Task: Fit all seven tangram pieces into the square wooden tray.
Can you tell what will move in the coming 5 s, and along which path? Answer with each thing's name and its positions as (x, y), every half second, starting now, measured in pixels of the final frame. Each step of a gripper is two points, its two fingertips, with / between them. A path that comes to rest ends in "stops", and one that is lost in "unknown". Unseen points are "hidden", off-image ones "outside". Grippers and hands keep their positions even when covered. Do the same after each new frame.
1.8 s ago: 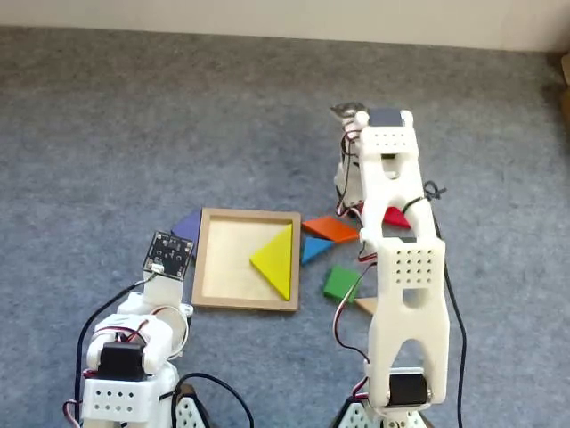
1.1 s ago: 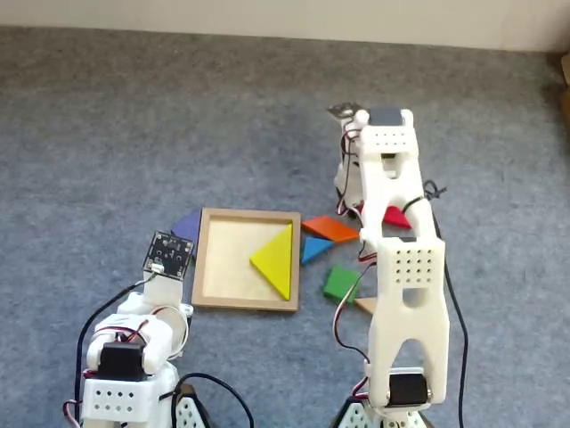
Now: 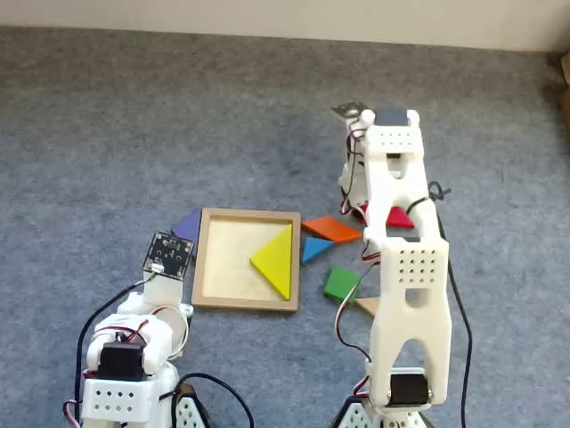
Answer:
right gripper: (358, 210)/(387, 196) (360, 210)/(388, 196) (362, 217)/(392, 202) (359, 222)/(391, 204) (358, 224)/(390, 204) (358, 224)/(390, 204) (358, 222)/(390, 203) (350, 226)/(383, 206) (354, 230)/(386, 209) (356, 226)/(387, 207) (356, 223)/(386, 205)

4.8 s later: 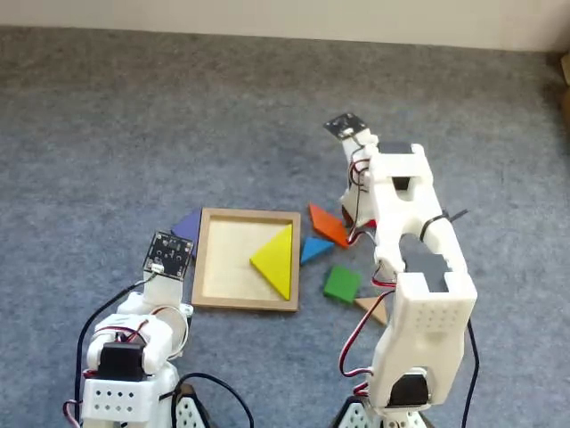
red large triangle: (375, 212) hidden hidden hidden hidden hidden (370, 195) (371, 196) (371, 201) (355, 215) (337, 222)
orange parallelogram: (329, 226) (328, 225) (327, 224) (327, 224) (327, 224) (327, 224) (327, 224) (327, 224) (327, 224) (322, 232) (314, 242)
blue small triangle: (314, 249) (314, 249) (314, 249) (314, 249) (314, 249) (314, 249) (314, 249) (314, 249) (314, 249) (313, 259) (312, 272)
right gripper: (357, 224)/(387, 205) (354, 222)/(384, 204) (351, 221)/(381, 202) (348, 219)/(378, 201) (347, 214)/(376, 195) (348, 211)/(376, 193) (348, 208)/(377, 189) (349, 210)/(377, 191) (351, 212)/(376, 193) (335, 223)/(359, 204) (310, 231)/(333, 212)

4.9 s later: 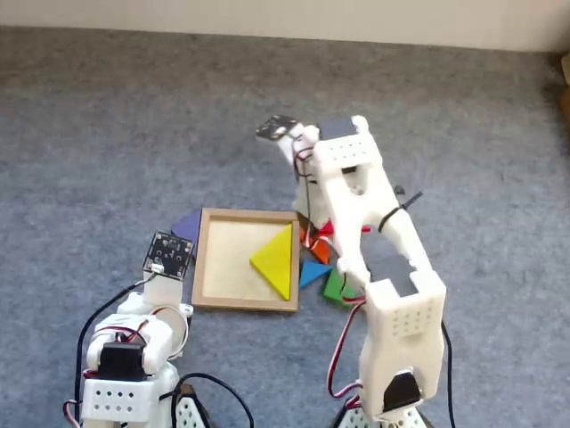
red large triangle: (337, 222) hidden hidden hidden hidden (270, 213) (265, 236) (255, 253) (244, 266) stops
square wooden tray: (247, 259) (247, 259) (247, 259) (247, 259) (247, 259) (244, 267) (239, 282) stops
yellow large triangle: (277, 261) (277, 261) (277, 261) (277, 261) (277, 261) (273, 270) (267, 287) (265, 292) stops
right gripper: (314, 229)/(338, 210) (290, 240)/(310, 219) (266, 252)/(282, 228) (256, 248)/(271, 224) (265, 221)/(286, 201) (269, 215)/(292, 197) (264, 234)/(286, 214) (259, 252)/(278, 230) (254, 266)/(271, 243) (251, 257)/(271, 237) (248, 250)/(271, 233)

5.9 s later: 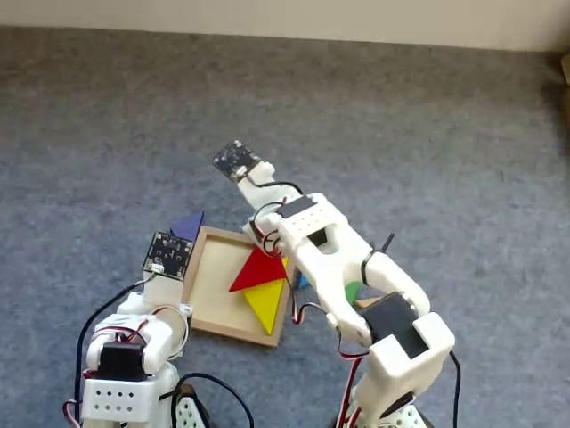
red large triangle: (261, 271) (265, 273) (268, 274) (268, 274) (268, 274) (260, 268) hidden (249, 261) (247, 260) (245, 259) (243, 259)
right gripper: (267, 252)/(290, 236) (283, 249)/(304, 236) (293, 246)/(312, 234) (288, 265)/(306, 254) (270, 285)/(289, 277) (252, 287)/(273, 281) (229, 276)/(266, 272) (226, 272)/(266, 270) (226, 274)/(265, 269) (226, 277)/(263, 267) (227, 278)/(256, 270)

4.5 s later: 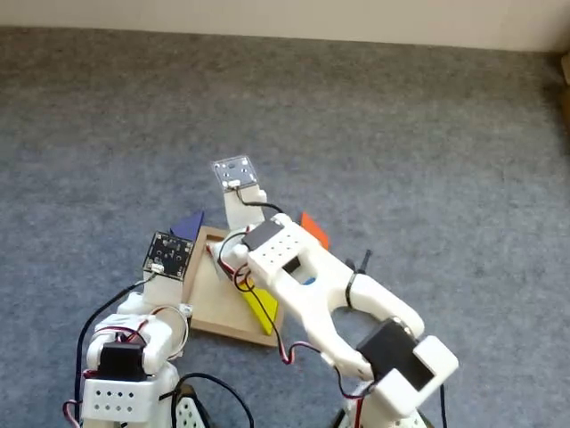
red large triangle: (245, 259) (243, 259) (246, 259) (246, 259) (246, 259) (246, 259) (255, 243) (261, 229) stops
orange parallelogram: (314, 237) (314, 237) (314, 237) (314, 237) (314, 237) (314, 237) (321, 234) (326, 231) (328, 230) stops
square wooden tray: (239, 286) (239, 286) (239, 286) (239, 286) (239, 286) (239, 286) (252, 272) (260, 257) stops
yellow large triangle: (265, 292) (265, 292) (265, 292) (265, 292) (265, 292) (265, 292) (281, 275) (289, 255) stops
blue small triangle: (312, 272) (312, 272) (312, 272) (312, 272) hidden (312, 272) hidden hidden hidden (323, 269) (323, 269)
right gripper: (226, 277)/(263, 267) (227, 278)/(256, 270) (247, 271)/(265, 266) (256, 264)/(273, 259) (243, 292)/(262, 292) (231, 312)/(249, 310) (257, 304)/(276, 300) (276, 284)/(298, 279) (295, 263)/(320, 258) (315, 242)/(342, 238) (323, 237)/(345, 232)

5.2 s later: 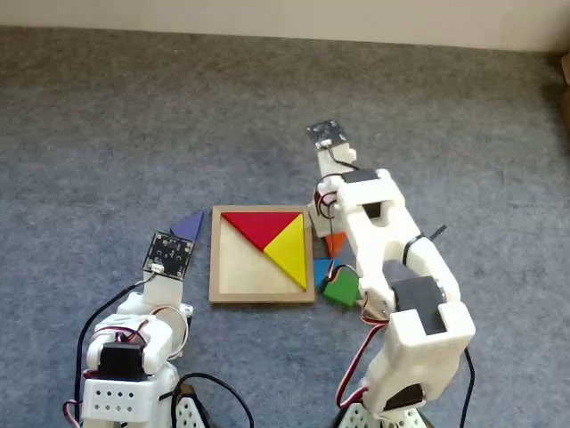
orange parallelogram: (333, 230) (317, 227) (292, 262) hidden hidden hidden hidden (275, 271) (278, 270) (284, 273) (282, 275)
right gripper: (324, 237)/(345, 232) (308, 237)/(328, 227) (286, 273)/(299, 257) (278, 291)/(287, 272) (276, 297)/(283, 278) (276, 295)/(284, 274) (277, 294)/(287, 273) (279, 294)/(291, 274) (283, 284)/(295, 267) (282, 272)/(296, 257) (295, 268)/(309, 253)

